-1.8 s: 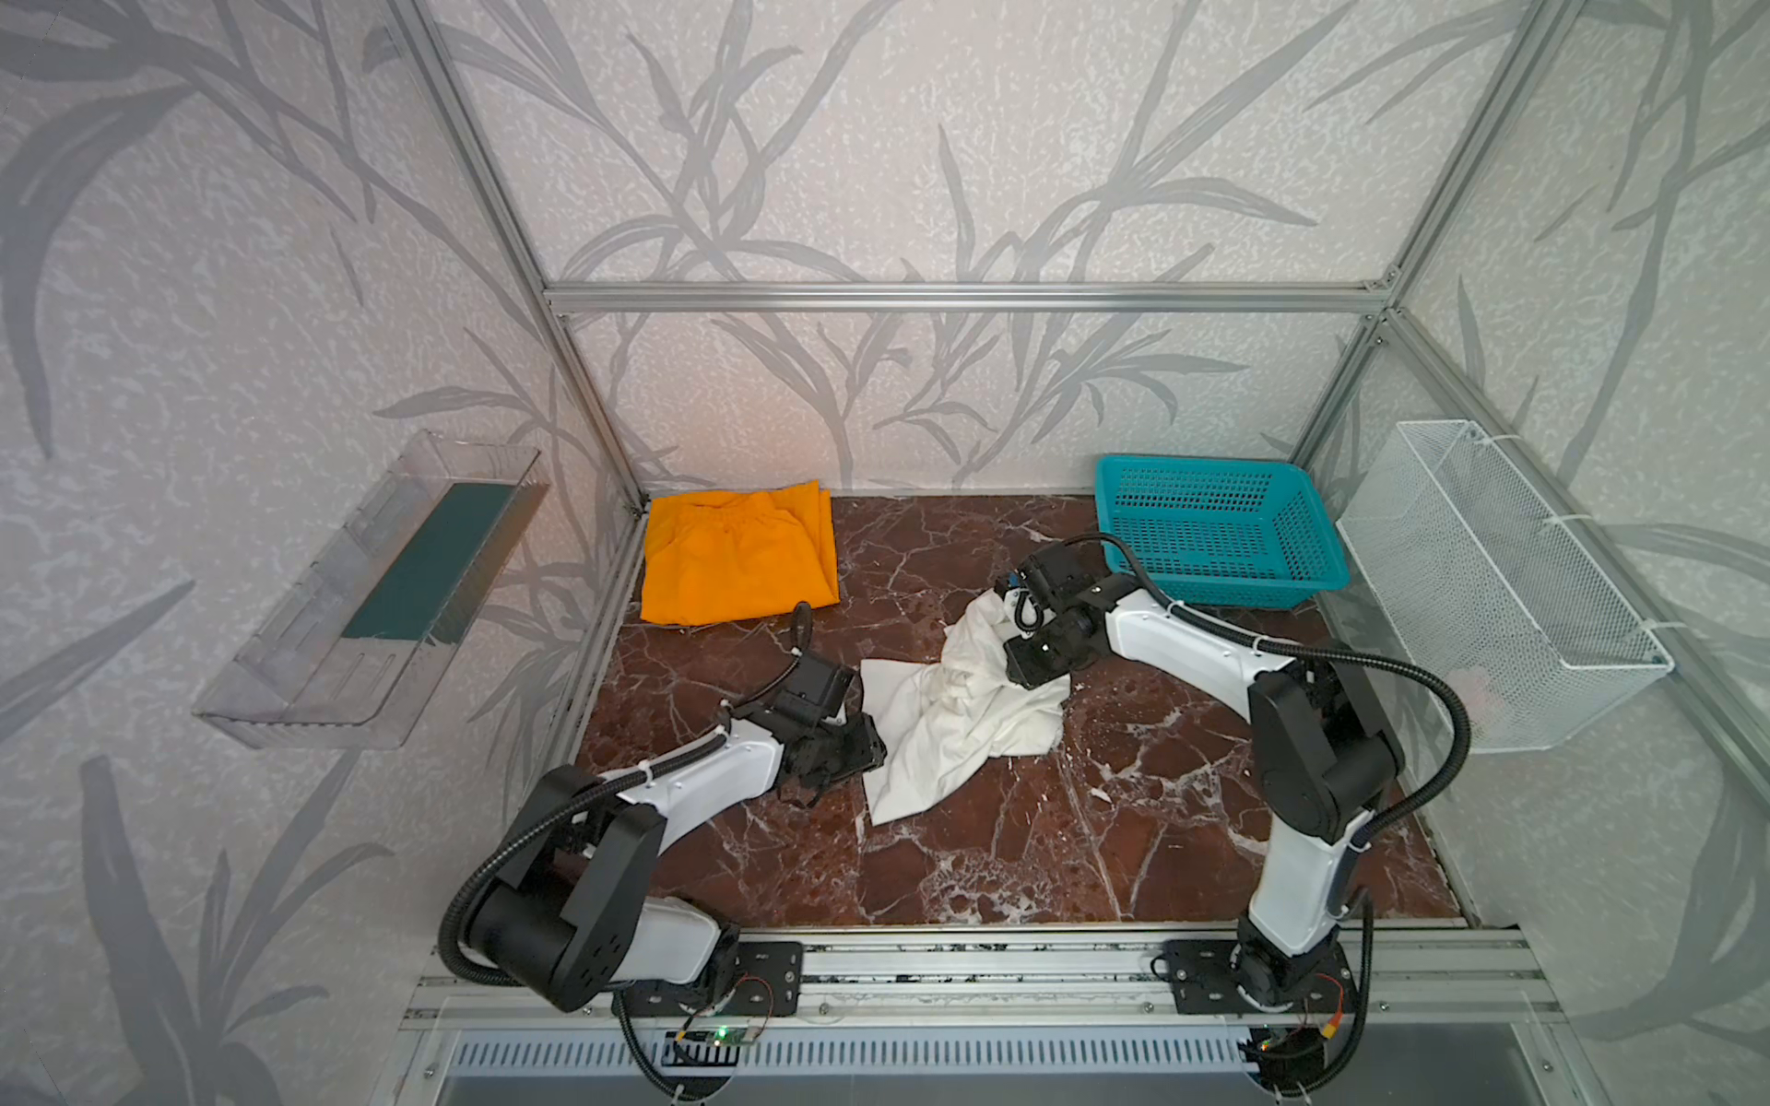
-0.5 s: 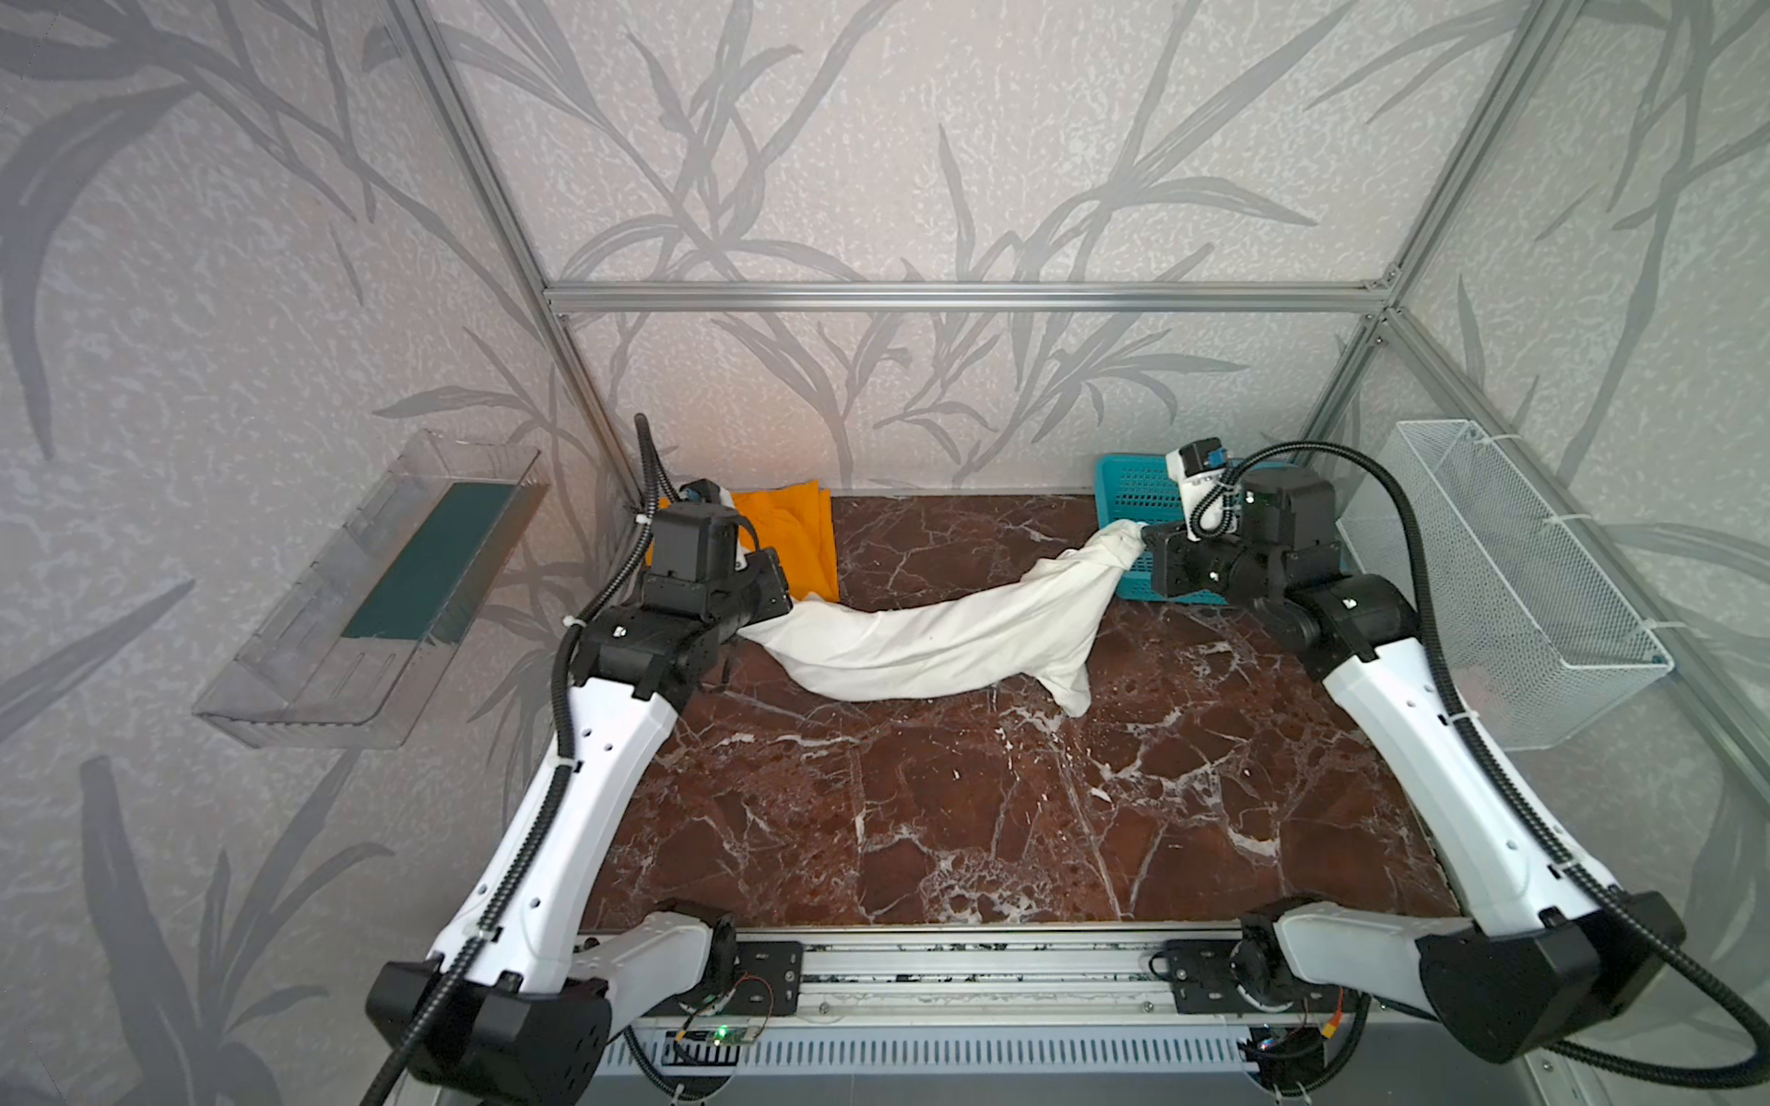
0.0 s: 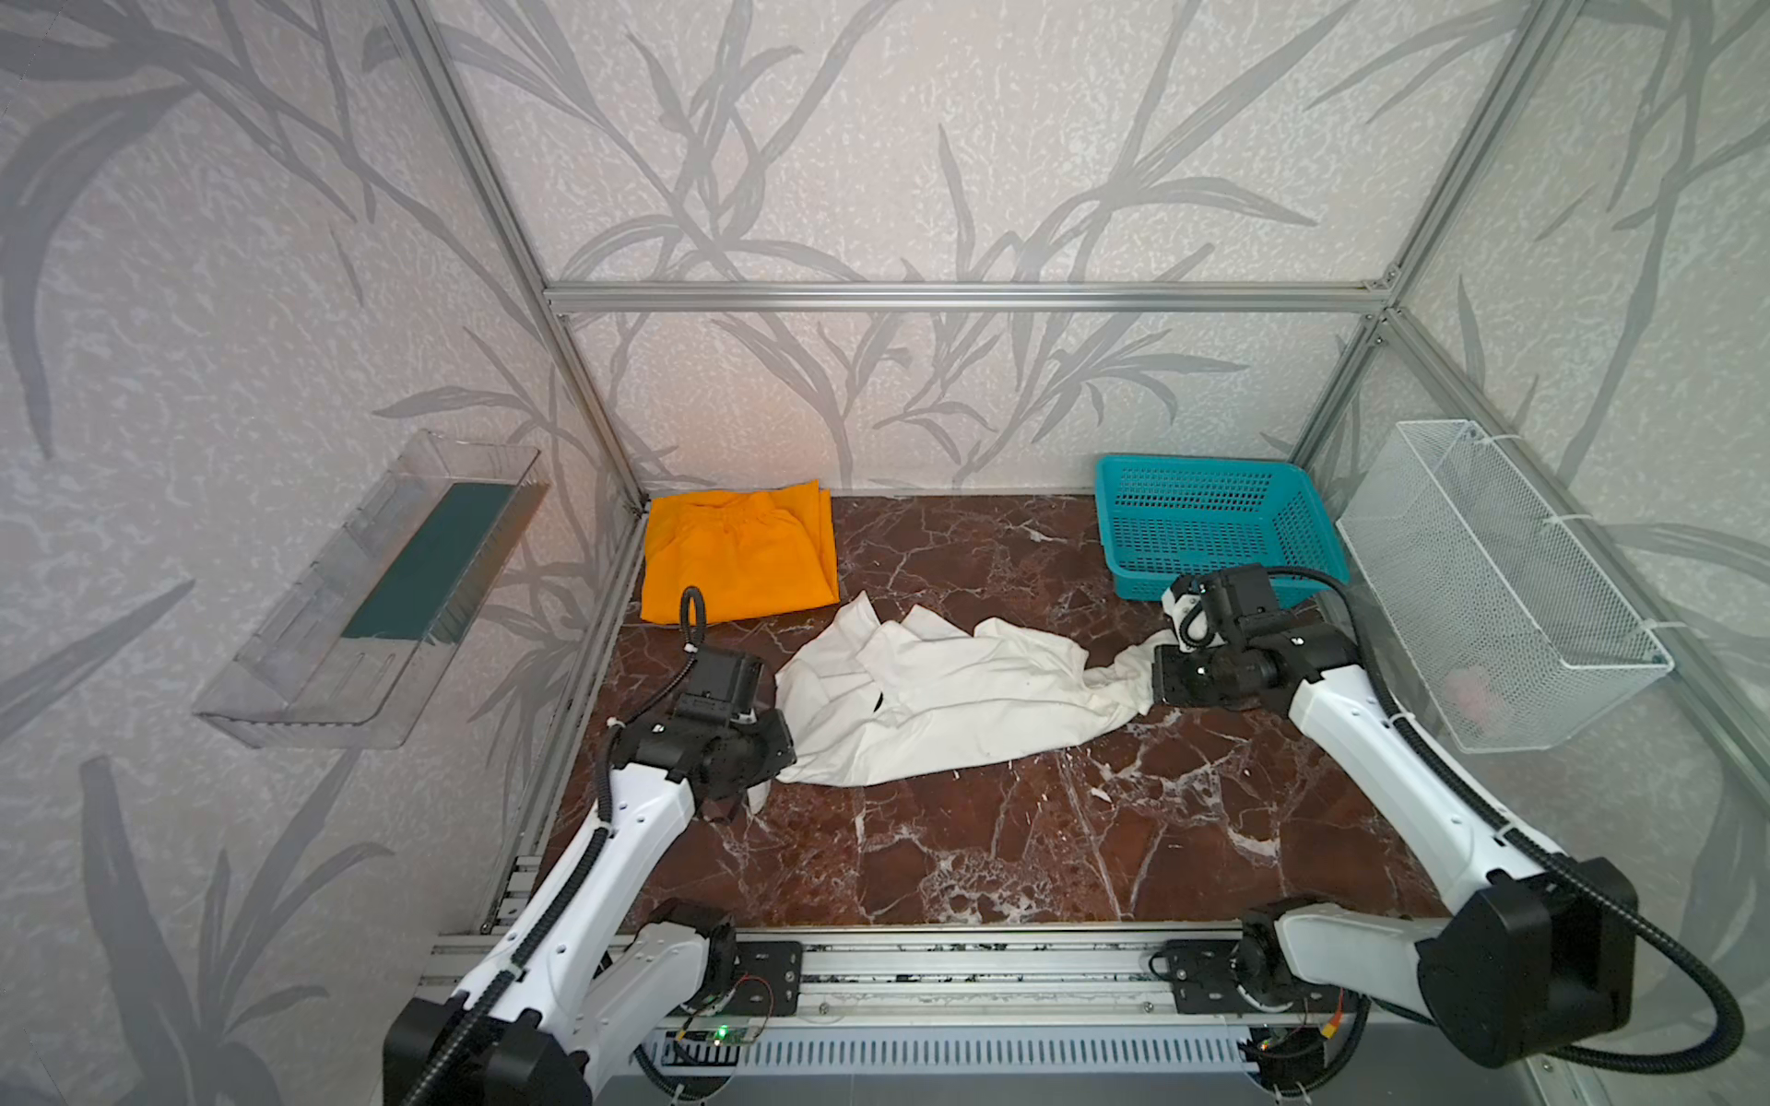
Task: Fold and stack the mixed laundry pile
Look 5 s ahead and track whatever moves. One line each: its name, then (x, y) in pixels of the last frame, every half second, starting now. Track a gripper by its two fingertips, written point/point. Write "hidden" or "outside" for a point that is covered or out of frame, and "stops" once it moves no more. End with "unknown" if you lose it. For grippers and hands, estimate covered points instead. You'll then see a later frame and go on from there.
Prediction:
white printed T-shirt: (943, 700) (965, 700) (965, 700) (965, 700) (965, 700) (965, 688) (987, 705) (983, 720) (980, 732) stops
robot's right gripper: (1153, 682)/(1155, 682) (1058, 648)/(1092, 641) (913, 653)/(939, 639) (857, 657)/(884, 641) (879, 656)/(881, 654) (902, 604)/(902, 604) (981, 645)/(981, 645) (1026, 745)/(1027, 745) (1074, 758)/(1075, 757) (1073, 795)/(1099, 788) (1018, 748)/(1037, 739)

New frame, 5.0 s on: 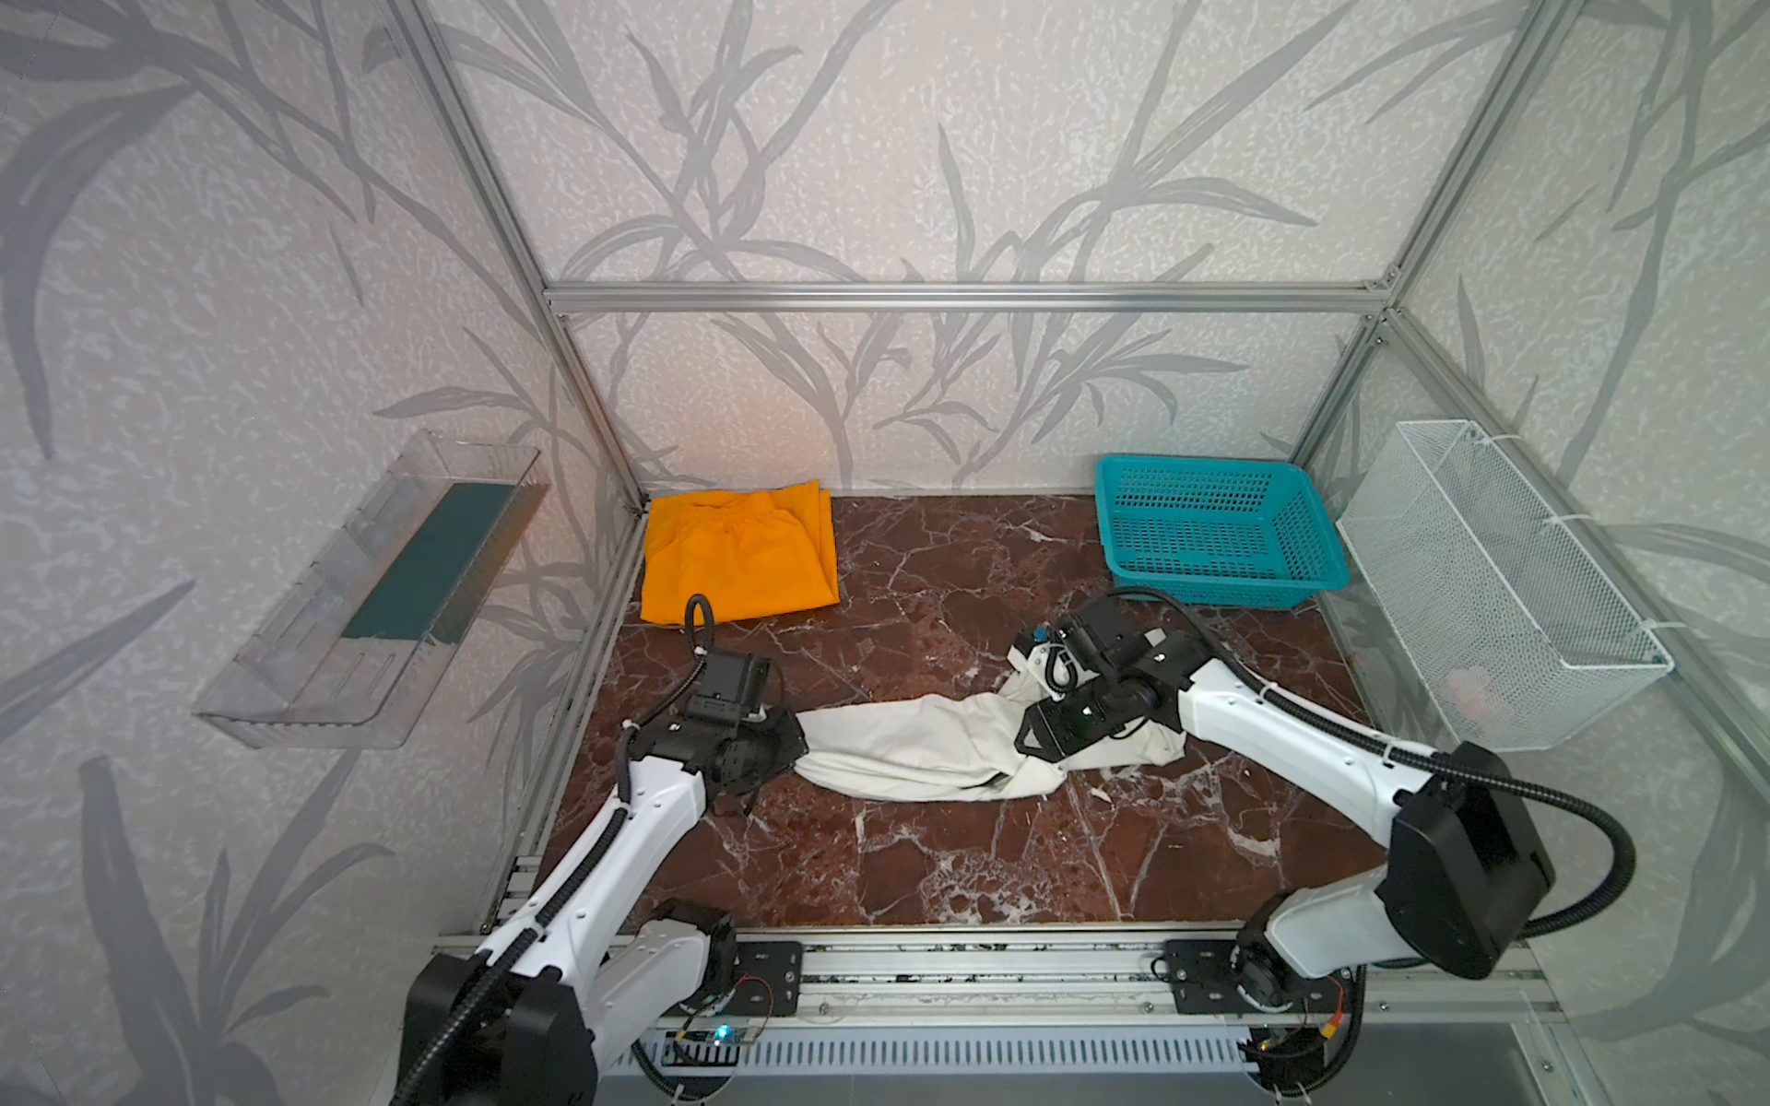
white printed T-shirt: (985, 735) (985, 735) (985, 735) (993, 711) (958, 681) (942, 703) (891, 590) (901, 610) (907, 676) (897, 705) (896, 708)
robot's left gripper: (793, 748)/(793, 748) (793, 748)/(793, 748) (793, 750)/(793, 750) (784, 692)/(784, 692) (736, 563)/(736, 563) (761, 627)/(761, 627) (751, 419)/(751, 419) (700, 550)/(700, 550) (735, 751)/(743, 747) (717, 732)/(747, 713) (741, 739)/(775, 720)
robot's right gripper: (1018, 748)/(1037, 739) (1018, 775)/(1035, 766) (1028, 786)/(1039, 780) (1038, 712)/(1038, 712) (1115, 580)/(1115, 579) (1097, 601)/(1098, 601) (1061, 397)/(1061, 397) (1060, 566)/(1060, 565) (1039, 808)/(1047, 796) (1024, 698)/(1058, 684) (984, 674)/(1013, 666)

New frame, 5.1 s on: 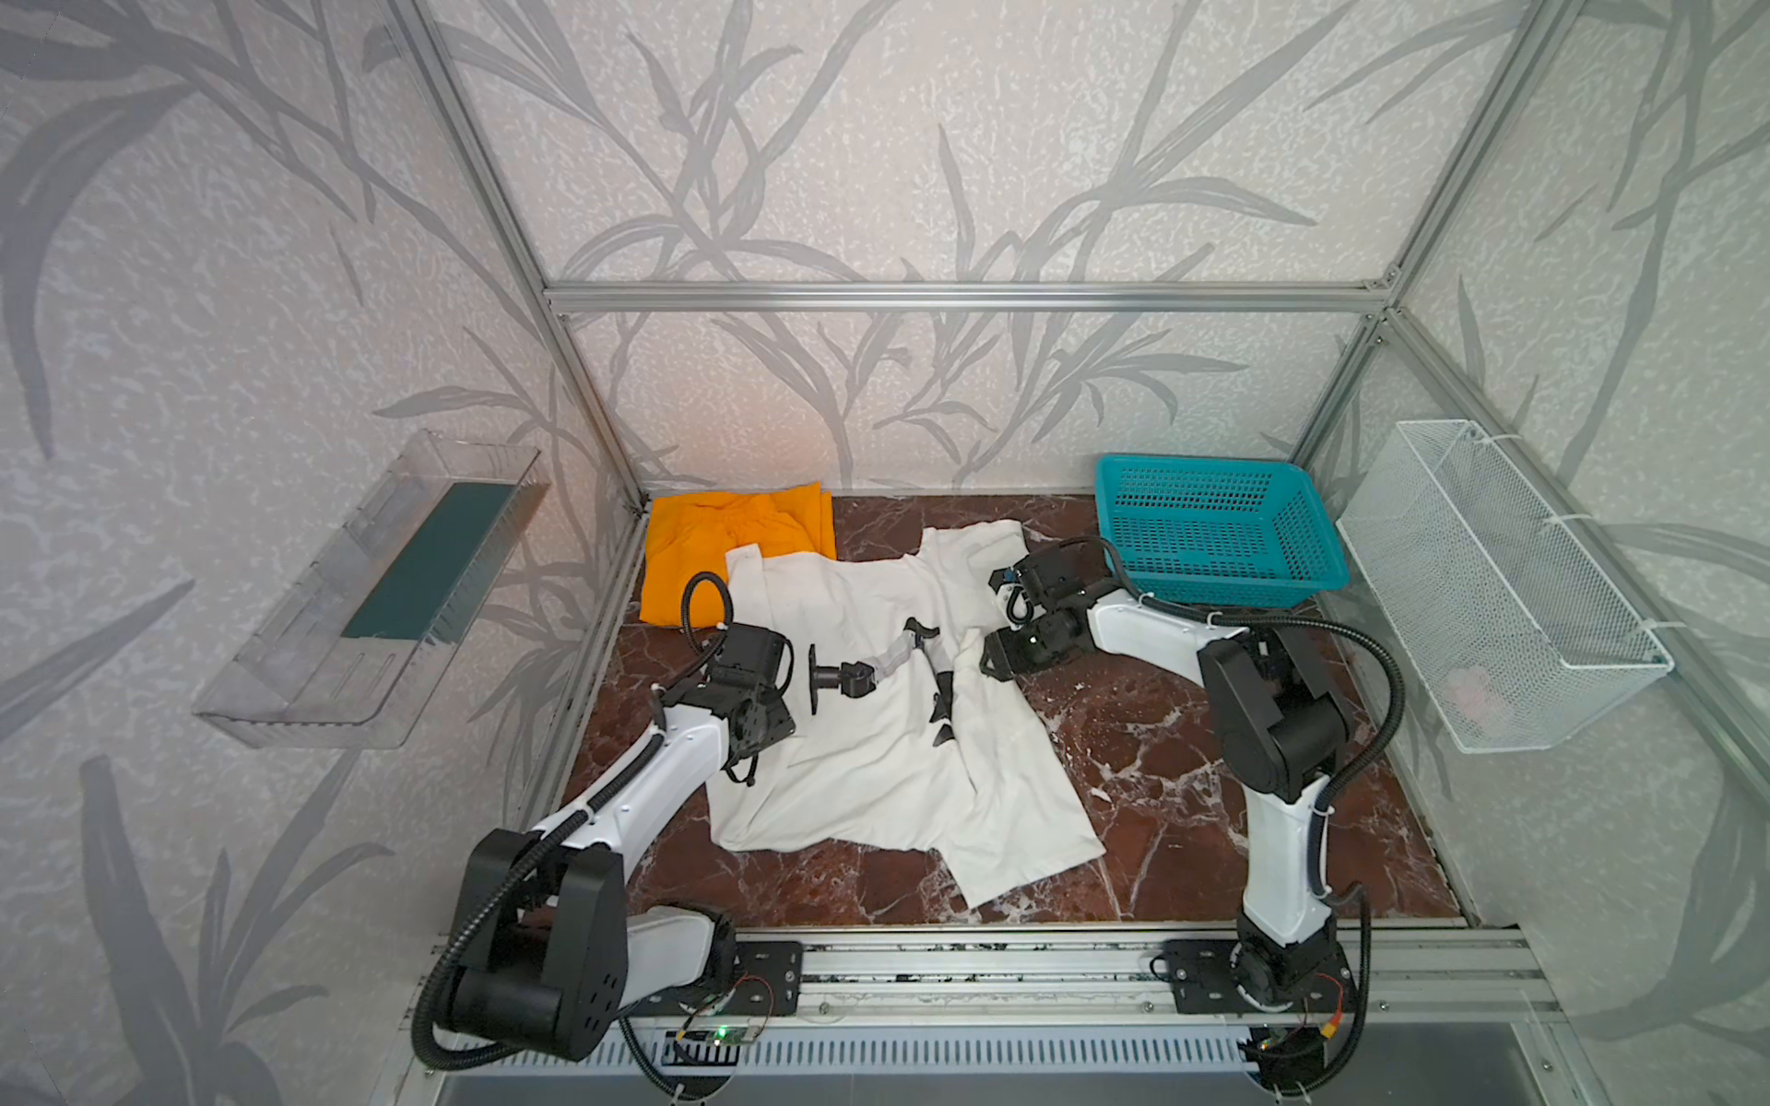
white printed T-shirt: (896, 708) (904, 711) (941, 725) (965, 738) stops
robot's left gripper: (737, 739)/(770, 721) (742, 764)/(771, 750) (768, 752)/(789, 741) (791, 739)/(834, 728) (747, 756)/(785, 746) (769, 751)/(779, 747) (725, 770)/(725, 770) (697, 830)/(722, 803) (808, 630)/(848, 624) (842, 647)/(869, 651) (844, 664)/(862, 668)
robot's right gripper: (982, 668)/(1010, 661) (1007, 672)/(1008, 672) (1101, 703)/(1103, 703) (1116, 726)/(1117, 726) (1118, 722)/(1119, 722) (1124, 717)/(1124, 717) stops

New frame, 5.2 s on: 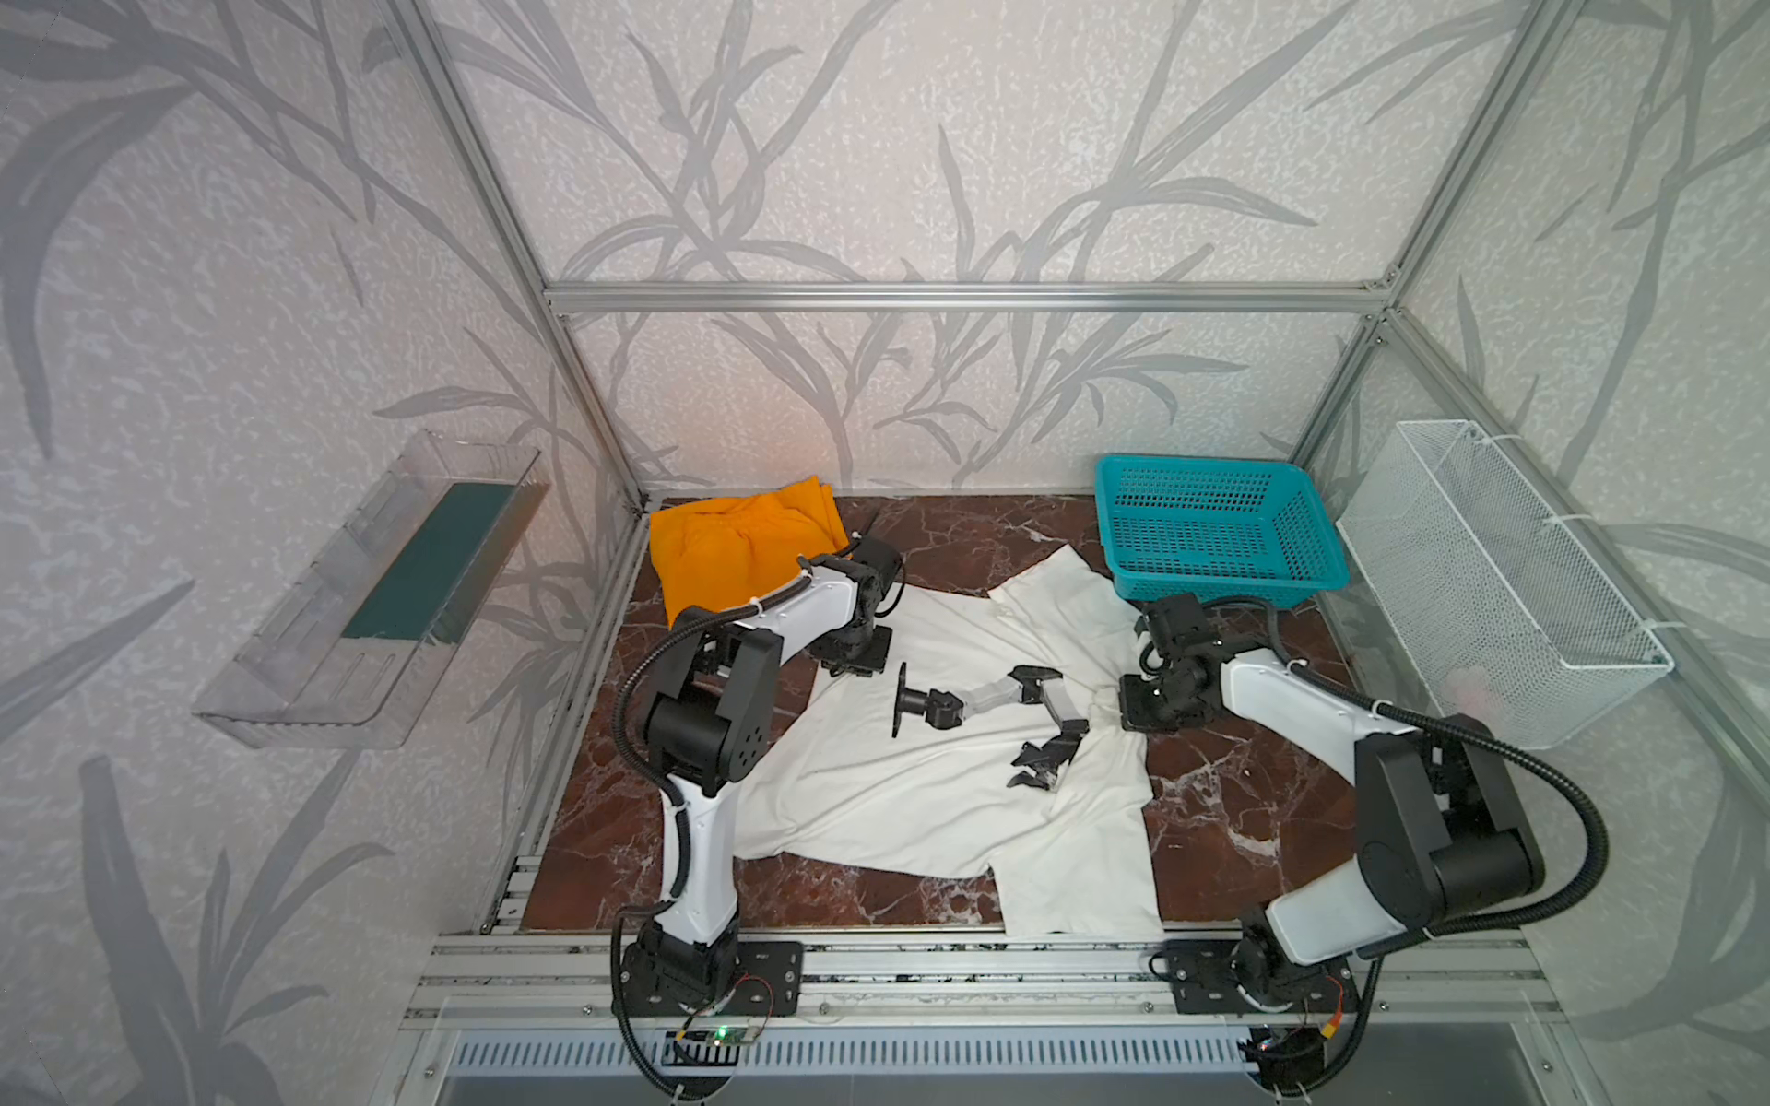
robot's left gripper: (846, 667)/(862, 671) (821, 665)/(821, 665) (736, 688)/(759, 680) (800, 608)/(835, 608) (834, 623)/(865, 628) (848, 627)/(857, 628) (846, 626)/(846, 626) (782, 588)/(782, 588) (746, 592)/(773, 581) (834, 668)/(847, 665) (817, 666)/(821, 664)

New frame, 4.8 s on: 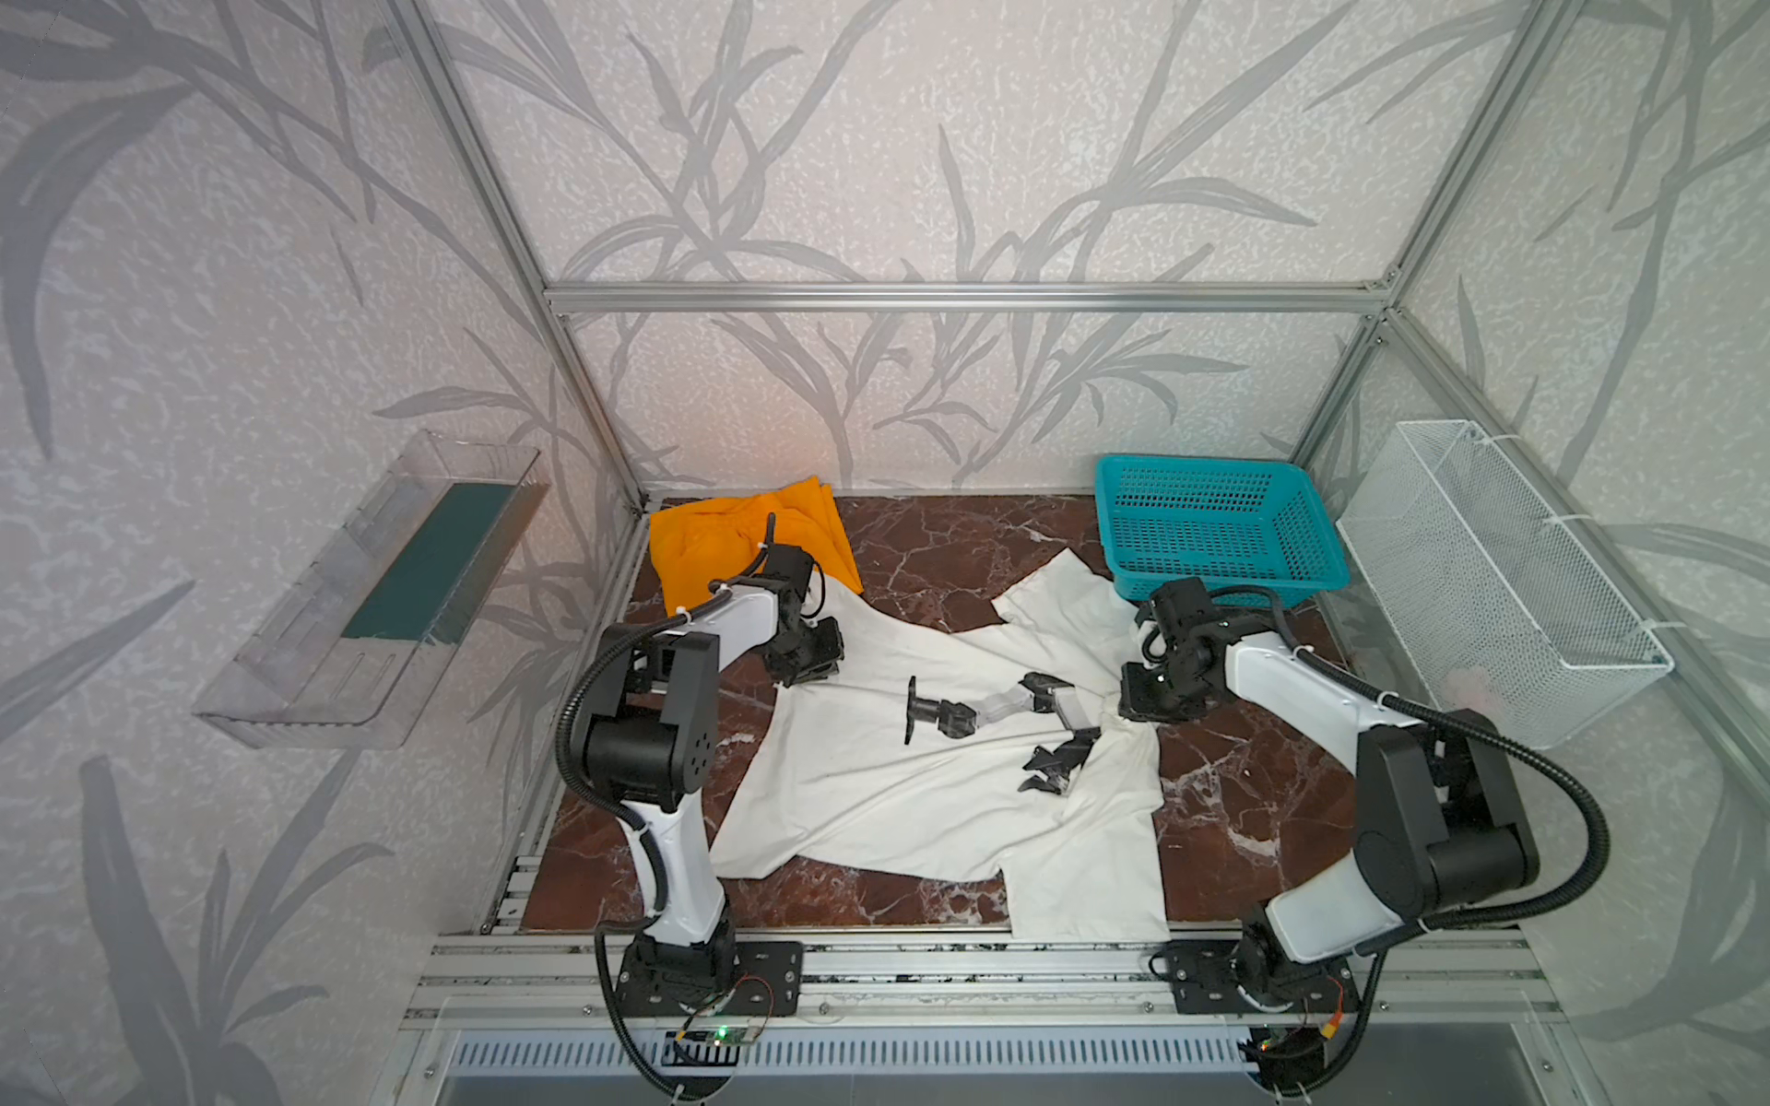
white printed T-shirt: (965, 747) (960, 749) (957, 752) (957, 751) (957, 748) (957, 745) (957, 719) stops
robot's left gripper: (828, 672)/(836, 669) (798, 664)/(800, 662) (782, 667)/(785, 665) (762, 674)/(776, 663) (804, 688)/(823, 681) (835, 748)/(840, 746) (821, 680)/(821, 680) (773, 661)/(798, 648) (707, 784)/(737, 770) (695, 787)/(723, 770) (690, 789)/(719, 771)
robot's right gripper: (1121, 711)/(1138, 712) (1180, 697)/(1181, 697) (1213, 777)/(1213, 777) (1193, 709)/(1199, 711) (1160, 721)/(1194, 726) (1115, 780)/(1138, 784) (1104, 748)/(1126, 751) (1123, 749)/(1161, 753) (1131, 818)/(1172, 824) (1131, 877)/(1165, 887) (1125, 885)/(1143, 892)

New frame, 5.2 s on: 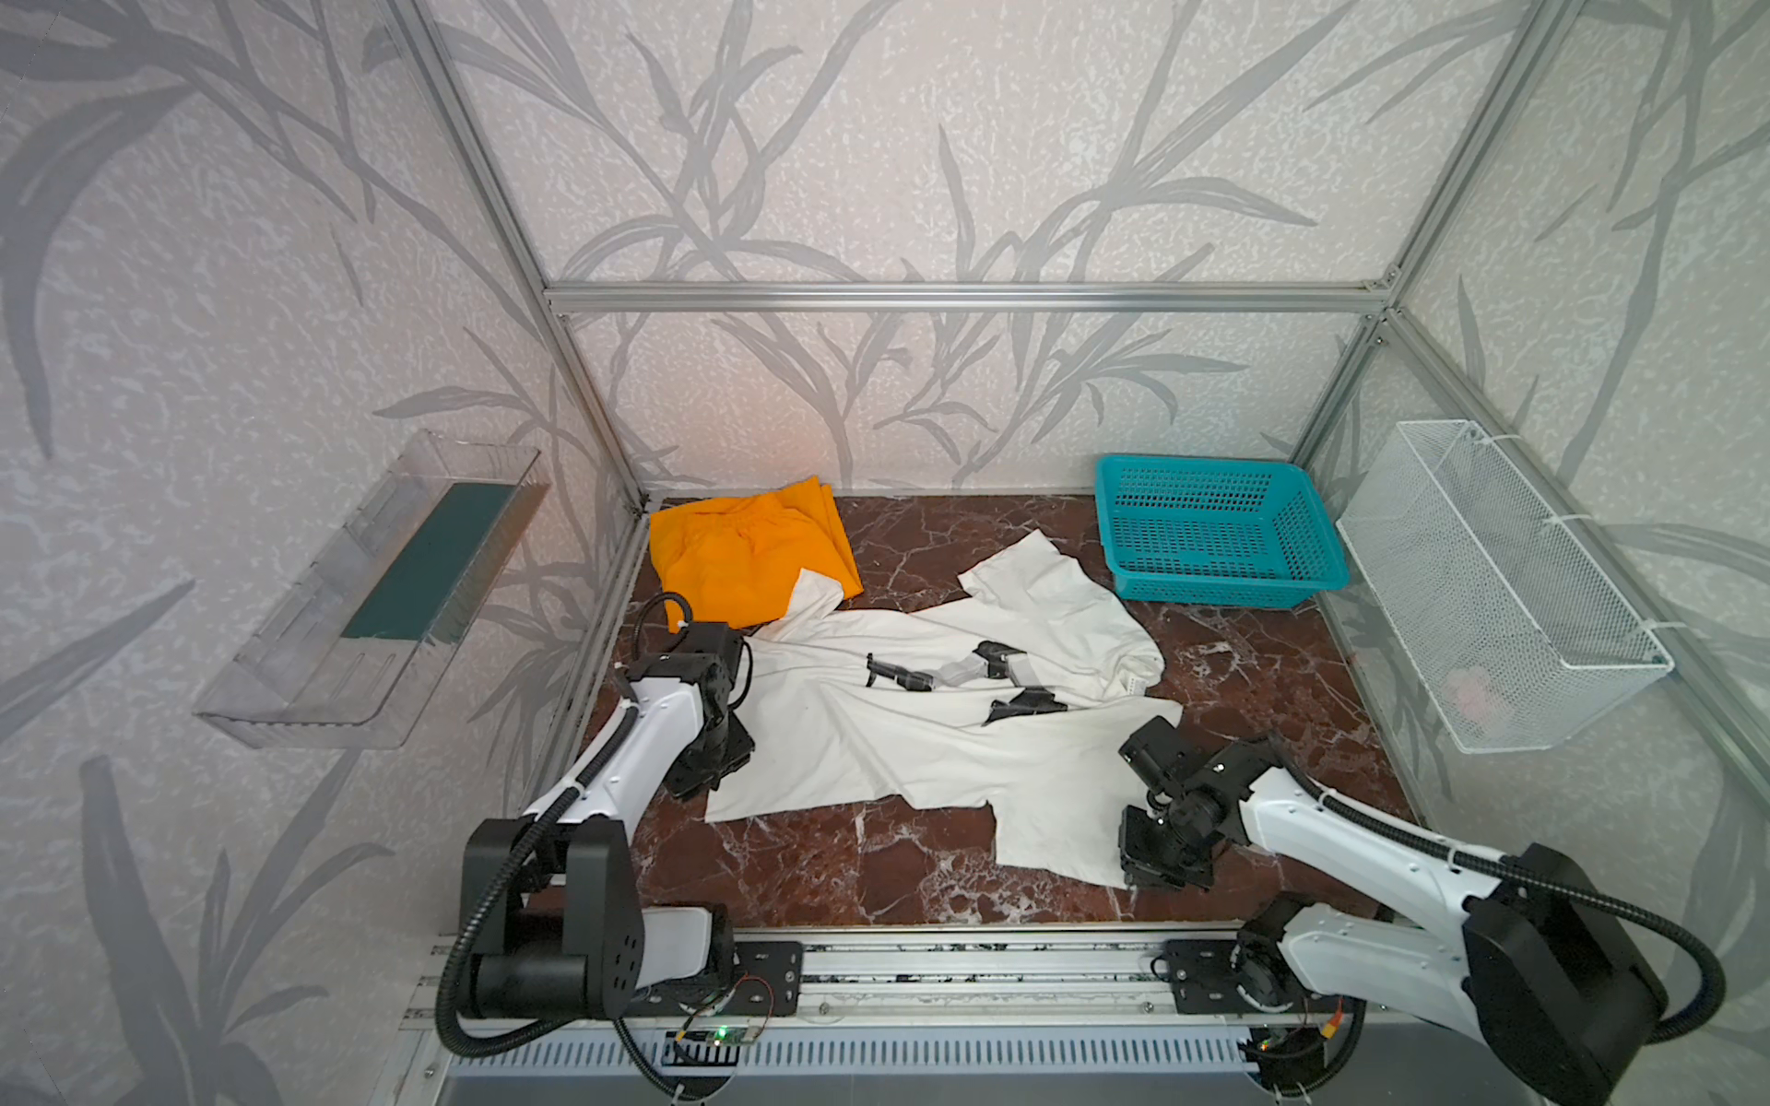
white printed T-shirt: (957, 711) (957, 708) (957, 708) (957, 708) (959, 696) (966, 669) (988, 659) (971, 708) (971, 714) stops
robot's left gripper: (692, 790)/(720, 772) (702, 819)/(730, 798) (711, 824)/(731, 810) (710, 817)/(723, 808) (715, 808)/(715, 808) (690, 713)/(690, 713) (671, 705)/(671, 705) (704, 763)/(704, 763) (720, 794)/(720, 794) (732, 791)/(732, 791) (728, 772)/(728, 772)
robot's right gripper: (1128, 880)/(1135, 882) (1125, 824)/(1126, 824) (1126, 819)/(1127, 819) (1125, 817)/(1126, 817) (1140, 802)/(1141, 802) (1192, 702)/(1192, 702) (1263, 669)/(1263, 669) (1223, 771)/(1224, 771) (1227, 843)/(1228, 843) (1184, 804)/(1185, 804) (1166, 735)/(1167, 735)

